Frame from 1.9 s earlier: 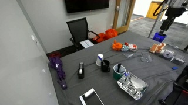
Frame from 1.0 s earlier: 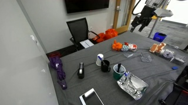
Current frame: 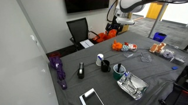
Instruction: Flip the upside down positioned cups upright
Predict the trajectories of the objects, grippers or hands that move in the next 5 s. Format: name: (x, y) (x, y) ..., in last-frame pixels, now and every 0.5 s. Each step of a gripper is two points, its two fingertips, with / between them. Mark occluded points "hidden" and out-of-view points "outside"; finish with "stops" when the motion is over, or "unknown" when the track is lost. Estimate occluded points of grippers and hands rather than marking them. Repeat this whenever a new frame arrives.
gripper: (116, 35)/(108, 35) (115, 35)/(107, 35) (112, 41)/(104, 41) (109, 47)/(101, 47) (109, 51)/(101, 52) (106, 53)/(98, 55) (104, 56)/(96, 57) (105, 57)/(97, 58) (105, 57)/(97, 58) (104, 57)/(97, 58) (103, 58)/(98, 59)

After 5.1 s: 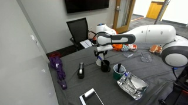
white paper cup: (100, 60) (101, 57) (106, 55) (111, 53) (117, 51) (122, 54) (127, 57) (132, 61) (135, 63) (130, 63) (129, 62)
gripper: (103, 58)/(98, 59) (104, 55)/(98, 56) (108, 51)/(103, 53) (112, 47)/(107, 50) (118, 48)/(114, 51) (123, 50)/(120, 53) (127, 53)/(123, 57) (132, 57)/(128, 62) (136, 59)/(133, 64) (135, 57)/(130, 63) (132, 55)/(128, 61)

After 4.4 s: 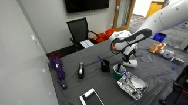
gripper: (136, 57)/(131, 63) (132, 56)/(128, 62) (129, 52)/(127, 58) (125, 51)/(124, 57) (125, 51)/(124, 56) (125, 52)/(126, 58) (126, 56)/(127, 61) (127, 57)/(128, 62) (127, 59)/(129, 64) (127, 60)/(129, 64) (127, 60)/(128, 63)

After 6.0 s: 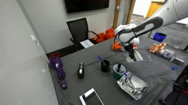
white paper cup: (135, 57) (136, 59) (137, 62) (137, 64) (137, 64) (135, 63) (134, 63) stops
gripper: (135, 58)/(135, 61) (137, 60)/(137, 63) (138, 63)/(138, 66) (139, 66)/(138, 68) (139, 65)/(138, 68) (137, 63)/(135, 67) (136, 62)/(133, 67) (132, 61)/(130, 65) (127, 58)/(124, 63) (121, 54)/(119, 59) (120, 51)/(118, 56)

